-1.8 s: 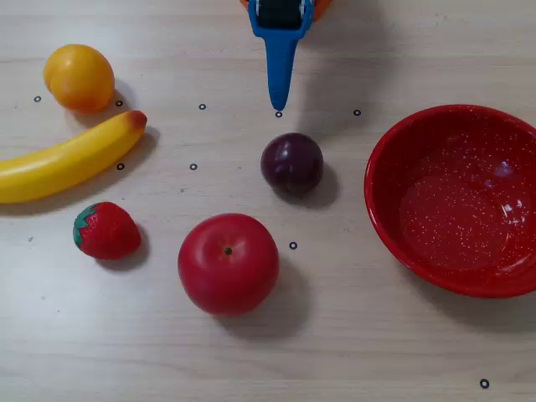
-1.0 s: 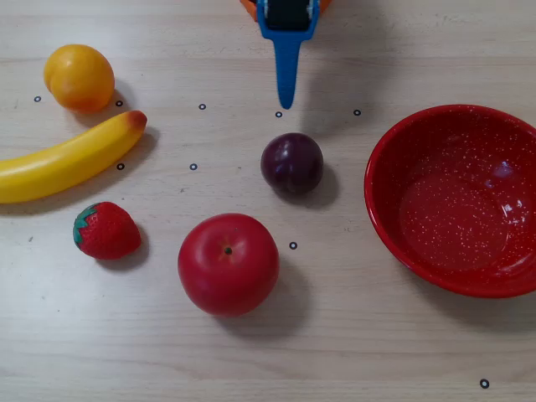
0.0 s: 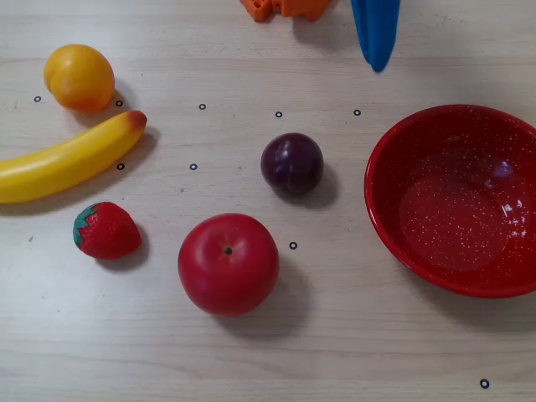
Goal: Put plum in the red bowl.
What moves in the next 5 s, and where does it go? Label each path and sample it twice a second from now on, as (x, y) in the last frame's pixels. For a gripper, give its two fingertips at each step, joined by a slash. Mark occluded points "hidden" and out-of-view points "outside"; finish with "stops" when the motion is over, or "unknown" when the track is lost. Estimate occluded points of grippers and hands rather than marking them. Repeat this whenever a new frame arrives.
blue robot gripper: (379, 71)/(371, 64) (336, 134)/(333, 102) (298, 202)/(303, 130) (277, 238)/(291, 136) (282, 242)/(291, 134) (288, 243)/(292, 134) (292, 244)/(292, 136) (296, 245)/(292, 137) (306, 253)/(300, 142) (308, 256)/(301, 144) (308, 258)/(301, 146)

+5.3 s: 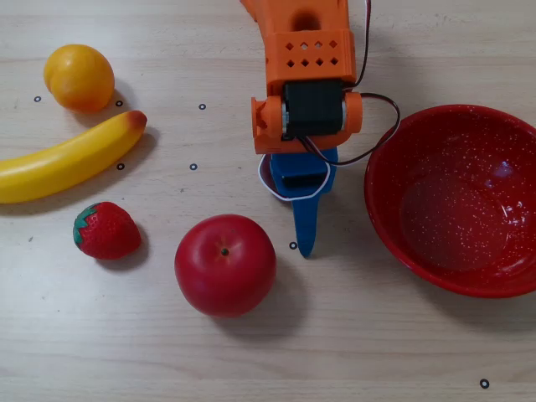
dark purple plum: (291, 168) (291, 168) (291, 173) (292, 178) (292, 173) (295, 166) (360, 144) (465, 111) (479, 162) (470, 206) (479, 239)
blue robot gripper: (306, 256)/(301, 146) (304, 254)/(302, 146) (300, 249)/(301, 151) (293, 231)/(298, 153) (291, 221)/(297, 148) (294, 221)/(298, 141) (376, 199)/(349, 129) (509, 159)/(432, 116) (528, 203)/(445, 165) (514, 237)/(437, 192) (495, 224)/(425, 185)

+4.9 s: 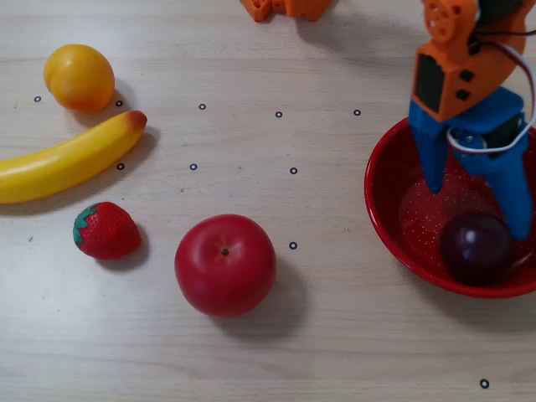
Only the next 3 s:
dark purple plum: (477, 247) (491, 209) (493, 212) (494, 214) (493, 216) stops
blue robot gripper: (521, 240)/(435, 193) (389, 162)/(381, 156) (325, 127)/(322, 122) (296, 113)/(296, 109) (292, 112)/(291, 109) stops

